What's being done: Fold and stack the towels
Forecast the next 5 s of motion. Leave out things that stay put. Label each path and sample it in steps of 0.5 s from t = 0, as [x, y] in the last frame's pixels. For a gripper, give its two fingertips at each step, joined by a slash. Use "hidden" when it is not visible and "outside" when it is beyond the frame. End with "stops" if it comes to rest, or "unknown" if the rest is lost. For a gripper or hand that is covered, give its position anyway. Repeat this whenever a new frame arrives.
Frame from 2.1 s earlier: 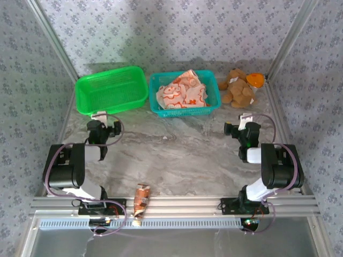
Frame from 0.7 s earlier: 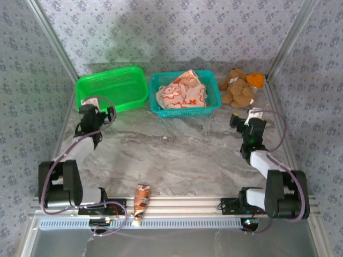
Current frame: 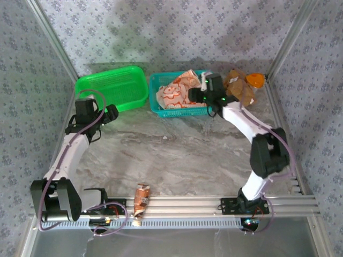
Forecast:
orange and white lion towel: [182, 96] [182, 95] [181, 88] [181, 88] [181, 88] [181, 81] [184, 65] [197, 99] [195, 134] [189, 143] [189, 143]
teal plastic basket: [185, 94] [184, 93] [184, 87] stops
robot's left gripper: [96, 118]/[113, 110] [97, 122]/[115, 115] [97, 122]/[115, 115] [97, 122]/[115, 115] [98, 122]/[115, 115] [98, 122]/[115, 115] [97, 121]/[115, 114] [97, 120]/[115, 114] [106, 122]/[124, 117] [130, 134]/[146, 131] [144, 131]/[151, 129]
robot's right gripper: [191, 93]/[202, 92] [178, 102]/[187, 101] [178, 93]/[186, 93] [175, 84]/[184, 83] [178, 91]/[179, 90] [181, 71]/[181, 71] [192, 32]/[193, 32] [208, 53]/[208, 53] [181, 124]/[187, 122] [193, 133]/[201, 132] [188, 137]/[193, 136]

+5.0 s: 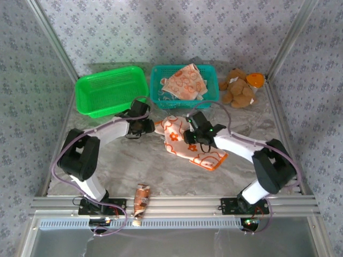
orange and white lion towel: [189, 143] [189, 143] [192, 149] [192, 150] [192, 150] [192, 150] [192, 150] [192, 150] [191, 140] [189, 117] [187, 94]
robot's left gripper: [144, 130]/[151, 128] [144, 129]/[150, 127] [146, 131]/[152, 129] [151, 135]/[156, 132] [153, 133]/[153, 133] [151, 134]/[151, 134] [151, 134]/[151, 134] [151, 134]/[151, 134] [150, 117]/[150, 117] [148, 71]/[148, 71] [151, 62]/[151, 62]
robot's right gripper: [187, 136]/[191, 136] [168, 121]/[171, 121] [178, 146]/[181, 145] [178, 148]/[181, 147] [179, 145]/[185, 143] [188, 123]/[194, 124] [191, 126]/[195, 127] [194, 127]/[194, 127] [196, 107]/[196, 107] [207, 72]/[207, 72] [222, 51]/[222, 51]

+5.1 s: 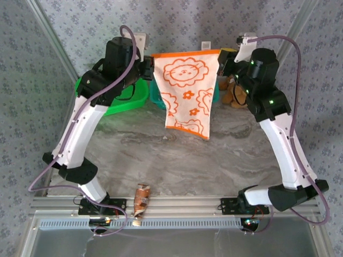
orange and white lion towel: [187, 90] [196, 99] [189, 124] [181, 121] [179, 127] [178, 137] [178, 138] [179, 141] [180, 148] [182, 150] [182, 141]
robot's left gripper: [151, 60]/[151, 60] [163, 74]/[163, 74] [157, 87]/[157, 87] [154, 80]/[154, 80] [155, 97]/[155, 97] [152, 115]/[152, 115] [157, 131]/[157, 131] [162, 146]/[162, 146] [161, 164]/[161, 164] [166, 140]/[166, 140] [160, 109]/[160, 109]
robot's right gripper: [222, 51]/[223, 51] [235, 67]/[235, 67] [235, 88]/[235, 88] [213, 80]/[213, 80] [205, 89]/[205, 89] [198, 123]/[198, 123] [196, 139]/[196, 139] [194, 150]/[194, 150] [201, 163]/[201, 163] [200, 139]/[200, 139] [207, 106]/[207, 106]

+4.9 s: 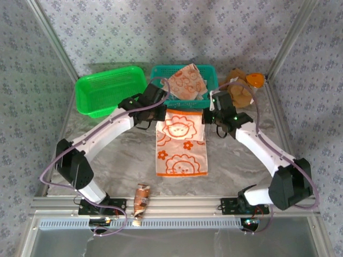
orange and white lion towel: [182, 143] [183, 133] [183, 140] [182, 146] [182, 149] [182, 150] stops
robot's left gripper: [160, 113]/[160, 113] [160, 98]/[160, 98] [160, 105]/[160, 105] [158, 118]/[158, 118] [158, 128]/[158, 128] [159, 139]/[159, 139] [158, 142]/[158, 142] [157, 146]/[157, 146] [159, 150]/[159, 150] [157, 148]/[157, 148] [157, 148]/[157, 148]
robot's right gripper: [205, 113]/[206, 113] [210, 87]/[210, 87] [208, 100]/[208, 100] [207, 117]/[207, 117] [208, 128]/[208, 128] [207, 140]/[208, 140] [208, 144]/[208, 144] [209, 147]/[209, 147] [209, 152]/[209, 152] stops

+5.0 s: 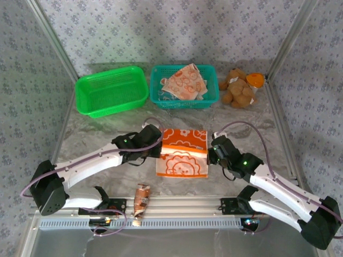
robot's left gripper: [157, 148]/[157, 148] [157, 154]/[157, 154] [157, 159]/[157, 159] [154, 160]/[163, 161] [153, 152]/[162, 153] [153, 158]/[160, 159] [149, 164]/[156, 166] [150, 153]/[156, 153] [152, 149]/[157, 149] [154, 139]/[157, 138] [165, 131]/[165, 131]
robot's right gripper: [210, 151]/[210, 151] [211, 153]/[211, 153] [209, 160]/[209, 160] [205, 162]/[215, 161] [201, 159]/[210, 159] [201, 160]/[208, 159] [201, 169]/[207, 167] [206, 166]/[211, 165] [208, 170]/[208, 170] [207, 158]/[208, 158] [200, 136]/[200, 136]

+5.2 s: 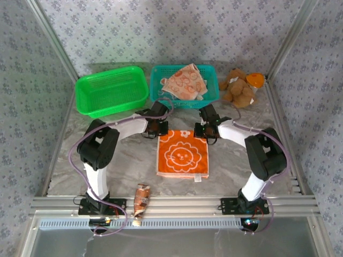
robot's left gripper: [163, 132]/[163, 132] [159, 131]/[159, 131] [159, 131]/[159, 131] [156, 128]/[160, 128] [157, 130]/[162, 129] [158, 130]/[162, 130] [160, 130]/[160, 130] [159, 124]/[159, 124] [161, 135]/[161, 135] [155, 147]/[167, 148] [155, 149]/[162, 147]
robot's right gripper: [198, 133]/[198, 133] [203, 132]/[203, 132] [208, 131]/[209, 131] [205, 125]/[210, 126] [203, 128]/[208, 129] [201, 130]/[205, 131] [203, 130]/[204, 130] [205, 121]/[205, 121] [206, 135]/[209, 135] [206, 139]/[218, 140] [206, 139]/[213, 140]

